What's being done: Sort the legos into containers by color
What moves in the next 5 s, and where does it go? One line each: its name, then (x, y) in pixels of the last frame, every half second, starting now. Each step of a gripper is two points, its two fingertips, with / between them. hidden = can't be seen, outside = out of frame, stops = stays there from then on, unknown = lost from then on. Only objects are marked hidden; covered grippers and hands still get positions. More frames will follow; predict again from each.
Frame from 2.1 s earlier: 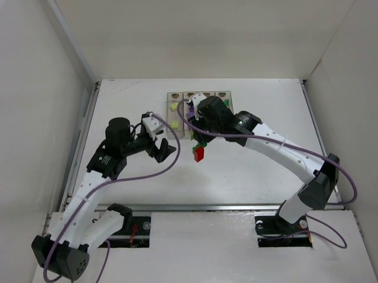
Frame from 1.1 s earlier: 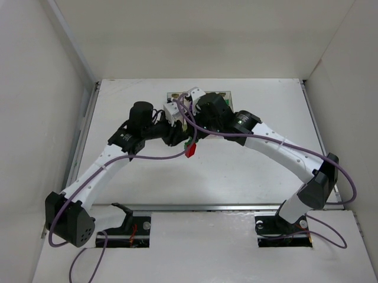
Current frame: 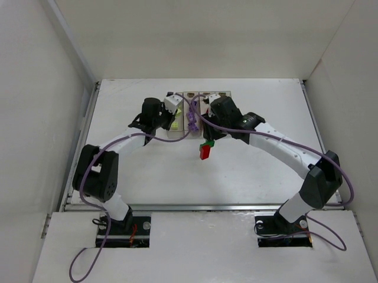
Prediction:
large red lego brick: (205, 152) (203, 149) (205, 133) (202, 134) (201, 135) (198, 139) (192, 149) hidden (175, 167) stops
flat green lego piece: (207, 144) (206, 141) (209, 126) (206, 128) (204, 129) (202, 133) (198, 145) (192, 154) hidden (179, 167) (179, 167)
small green lego brick: hidden hidden hidden hidden hidden hidden hidden (204, 123) (205, 127) (203, 127) (198, 129)
robot's left gripper: (172, 117)/(174, 118) (166, 106)/(181, 117) (180, 108)/(189, 127) (198, 126)/(205, 148) (201, 128)/(204, 135) (198, 132)/(201, 139) (194, 141)/(195, 149) (190, 150)/(191, 157) (179, 162)/(181, 173) (185, 139)/(189, 158) (193, 124)/(198, 136)
robot's right gripper: (204, 136)/(210, 133) (203, 131)/(210, 129) (209, 116)/(216, 115) (202, 118)/(209, 118) (202, 120)/(210, 119) (201, 123)/(208, 122) (196, 129)/(203, 129) (204, 115)/(211, 115) (205, 119)/(212, 119) (202, 120)/(208, 119) (196, 123)/(202, 122)

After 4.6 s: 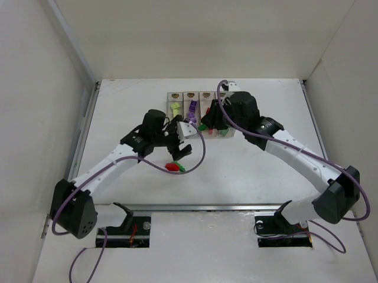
small green lego brick: (203, 127) (198, 129) (199, 130) (203, 137) hidden hidden (219, 100) (230, 102) (225, 106) (225, 109) (225, 109)
robot's left gripper: (186, 133)/(192, 152) (193, 125)/(198, 134) (196, 130)/(198, 133) (191, 140)/(192, 143) (163, 137)/(165, 140) (171, 133)/(174, 135) (213, 108)/(214, 110) (227, 106)/(232, 110) (218, 108)/(228, 117) (161, 119)/(172, 136) (116, 117)/(137, 122)
robot's right gripper: (201, 119)/(208, 119) (196, 123)/(202, 122) (195, 121)/(201, 120) (185, 118)/(191, 118) (173, 114)/(180, 113) (179, 103)/(196, 102) (241, 98)/(259, 103) (252, 106)/(271, 112) (251, 108)/(272, 112) (201, 141)/(216, 130) (183, 174)/(191, 158)

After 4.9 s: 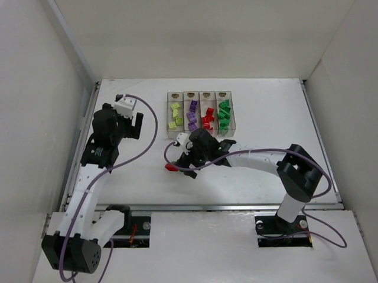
large red lego brick: (172, 167) (172, 166) (167, 158) (171, 125) hidden hidden (175, 124) (182, 120) (204, 105) (209, 110) (207, 113)
flat green lego piece: (179, 167) hidden hidden hidden hidden hidden hidden (221, 110) stops
robot's left gripper: (118, 117)/(138, 123) (116, 122)/(135, 125) (130, 125)/(140, 130) (153, 116)/(165, 137) (169, 116)/(174, 128) (171, 121)/(174, 128) (171, 123)/(175, 130) (179, 121)/(183, 127) (210, 107)/(214, 110) (207, 100)/(221, 106) (170, 62)/(193, 66)
robot's right gripper: (184, 174)/(193, 157) (180, 171)/(182, 166) (175, 164)/(176, 162) (176, 131)/(177, 129) (177, 132)/(178, 131) (183, 128)/(185, 127) (220, 113)/(222, 113) (218, 112)/(236, 111) (231, 106)/(252, 107) (241, 108)/(262, 110) (258, 91)/(279, 97)

